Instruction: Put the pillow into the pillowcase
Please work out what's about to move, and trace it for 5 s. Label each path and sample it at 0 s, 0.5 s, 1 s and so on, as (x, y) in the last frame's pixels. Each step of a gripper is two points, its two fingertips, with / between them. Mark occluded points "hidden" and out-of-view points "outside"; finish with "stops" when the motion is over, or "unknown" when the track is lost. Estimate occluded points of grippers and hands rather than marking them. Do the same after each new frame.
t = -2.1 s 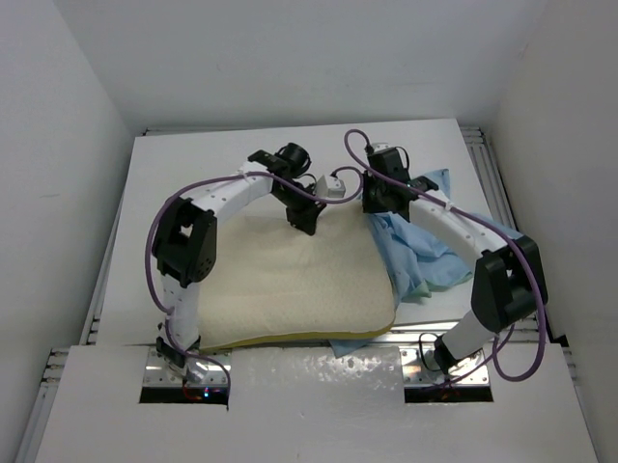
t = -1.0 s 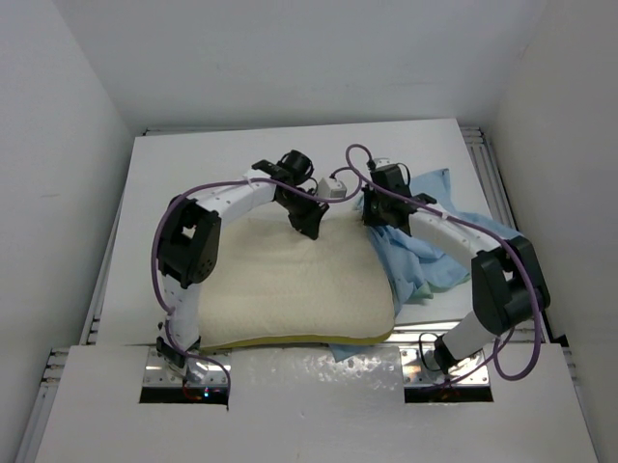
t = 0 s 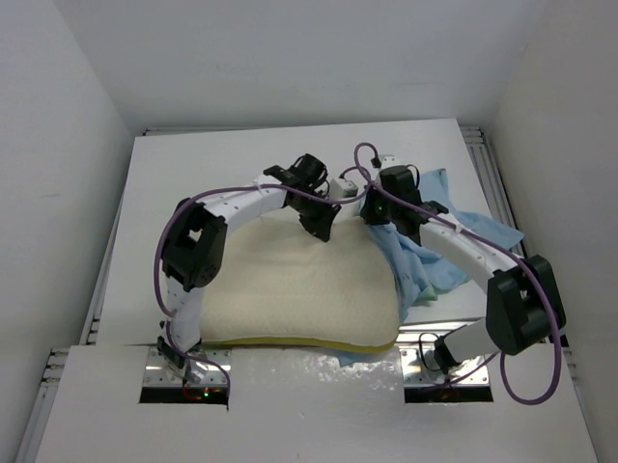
cream pillow with yellow trim: (290, 282) (290, 269) (291, 256) (292, 244) (292, 243) (292, 243) (292, 244) (292, 241) (294, 238) (297, 224) (295, 221)
light blue pillowcase: (427, 248) (424, 236) (420, 224) (417, 212) (417, 211) (417, 211) (417, 211) (418, 211) (420, 212) (424, 205) (422, 202)
robot's left gripper: (328, 238)/(329, 240) (325, 209)/(327, 209) (313, 197)/(316, 198) (307, 178)/(325, 183) (340, 228)/(338, 256) (339, 257)/(337, 289) (336, 270)/(336, 273) (338, 259)/(339, 262) (339, 257)/(340, 259) (338, 235)/(339, 238) (339, 237)/(340, 240)
robot's right gripper: (362, 212)/(362, 212) (372, 230)/(372, 230) (342, 224)/(371, 225) (400, 239)/(415, 246) (407, 244)/(417, 250) (403, 258)/(412, 263) (399, 259)/(399, 260) (404, 269)/(405, 269) (391, 267)/(391, 267) (384, 282)/(384, 282) (392, 243)/(412, 245)

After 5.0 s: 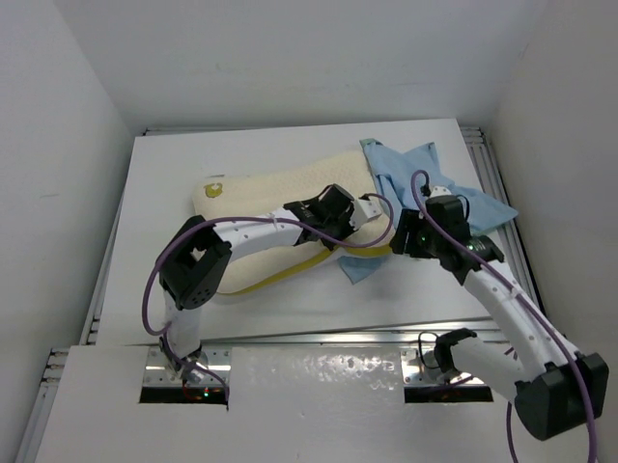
cream pillow with yellow trim: (295, 221) (295, 221) (295, 221) (298, 215) (299, 208) (301, 208) (295, 209) (295, 209) (299, 208) (302, 206) (304, 205)
robot's left gripper: (339, 237)/(340, 240) (340, 238)/(341, 240) (340, 238)/(342, 240) (341, 235)/(343, 237) (335, 232)/(337, 234) (338, 224)/(346, 244) (358, 234)/(351, 264) (365, 252)/(365, 255) (370, 242)/(370, 245) (375, 226)/(377, 228) (382, 227)/(384, 229)
robot's right gripper: (392, 243)/(412, 245) (389, 222)/(406, 224) (389, 215)/(398, 216) (392, 219)/(392, 219) (374, 228)/(375, 227) (380, 228)/(380, 228) (377, 232)/(377, 232) (379, 235)/(380, 235) (389, 234)/(389, 234) (379, 231)/(379, 231) (378, 227)/(385, 232)

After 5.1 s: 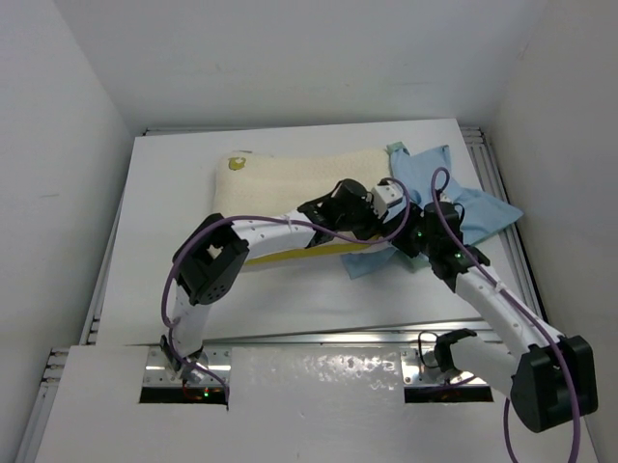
cream pillow with yellow trim: (304, 205) (304, 205) (304, 205) (305, 205) (310, 205) (312, 204) (313, 205) (314, 205) (314, 205) (314, 205) (310, 226)
robot's left gripper: (382, 228)/(384, 230) (383, 227)/(384, 229) (383, 226)/(384, 228) (383, 225)/(384, 228) (388, 220)/(390, 222) (389, 225)/(390, 227) (387, 222)/(396, 238) (382, 213)/(392, 239) (312, 128)/(335, 142) (244, 142)/(267, 150) (251, 185)/(263, 196)
robot's right gripper: (377, 228)/(389, 237) (400, 246)/(411, 250) (397, 253)/(415, 254) (400, 242)/(400, 242) (381, 242)/(382, 242) (367, 264)/(378, 261) (378, 252)/(402, 256) (407, 232)/(426, 253) (402, 228)/(419, 251) (403, 236)/(408, 241) (395, 224)/(399, 225)

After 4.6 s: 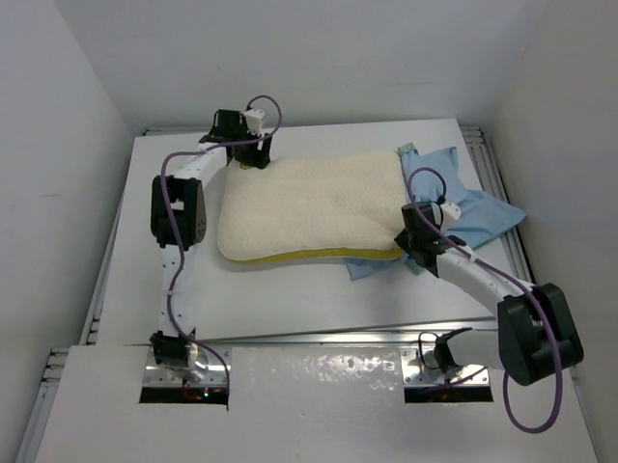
cream pillow with yellow trim: (314, 205) (308, 232) (318, 267) (314, 309) (313, 313) (313, 313) (313, 313) (313, 311) (314, 304) (325, 294) (348, 290)
light blue pillowcase: (437, 208) (430, 199) (407, 187) (385, 183) (382, 184) (382, 184) (383, 184) (385, 183) (386, 183) (389, 181) (391, 179)
robot's left gripper: (252, 156)/(270, 163) (252, 201)/(263, 214) (274, 272)/(276, 289) (288, 192)/(287, 217) (333, 191)/(338, 209) (338, 198)/(340, 205) (349, 193)/(349, 195) (347, 191)/(348, 193) (347, 200)/(348, 202) (339, 213)/(338, 214) (335, 221)/(335, 223)
robot's right gripper: (403, 236)/(407, 239) (388, 218)/(391, 218) (341, 191)/(343, 191) (349, 230)/(351, 229) (344, 227)/(357, 222) (352, 217)/(375, 214) (362, 215)/(389, 217) (349, 261)/(369, 267) (347, 243)/(348, 243) (358, 231)/(359, 231) (381, 219)/(383, 220)

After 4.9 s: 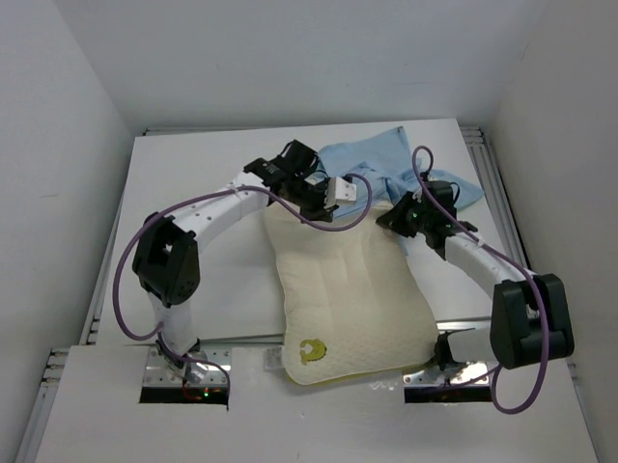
cream pillow with yellow trim: (348, 290) (348, 289) (348, 287) (348, 287) (351, 287) (367, 285) (368, 285) (369, 284) (368, 283) (367, 282) (363, 284)
light blue pillowcase: (391, 179) (393, 179) (393, 179) (394, 179) (397, 179) (414, 179) (417, 179) (417, 179) (415, 179) (410, 178) (400, 176)
robot's left gripper: (333, 221)/(332, 223) (347, 196)/(355, 216) (295, 138)/(305, 145) (309, 177)/(317, 186) (308, 180)/(317, 191) (301, 159)/(315, 173) (322, 194)/(331, 205) (323, 204)/(324, 206) (312, 188)/(313, 189) (305, 200)/(305, 201) (298, 203)/(298, 205)
robot's right gripper: (381, 219)/(381, 220) (391, 193)/(417, 198) (352, 209)/(382, 202) (287, 247)/(315, 230) (298, 241)/(302, 240) (340, 235)/(341, 235) (345, 244)/(345, 244) (349, 244)/(350, 244) (346, 244)/(347, 244) (344, 238)/(345, 238) (339, 236)/(361, 236)

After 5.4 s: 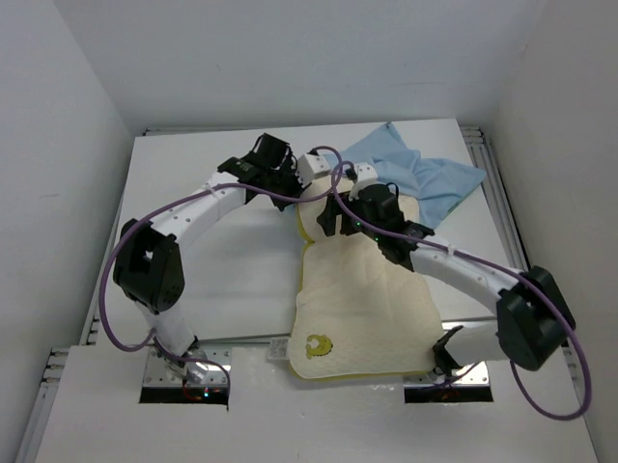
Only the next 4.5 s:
light blue pillowcase: (399, 176) (390, 173) (385, 170) (369, 168) (364, 170) stops
robot's left gripper: (298, 201)/(299, 203) (297, 197)/(298, 199) (293, 207)/(294, 209) (285, 231)/(285, 233) (292, 213)/(295, 249) (297, 184)/(301, 194) (295, 199)/(298, 209) (291, 207)/(295, 219) (299, 210)/(300, 211) (306, 230)/(306, 232)
robot's right gripper: (320, 216)/(344, 210) (322, 201)/(323, 201) (324, 201)/(325, 201) (323, 203)/(324, 204) (319, 210)/(319, 211) (320, 211)/(320, 211) (321, 211)/(322, 211) (321, 211)/(322, 211) (321, 207)/(321, 208) (322, 196)/(323, 197)

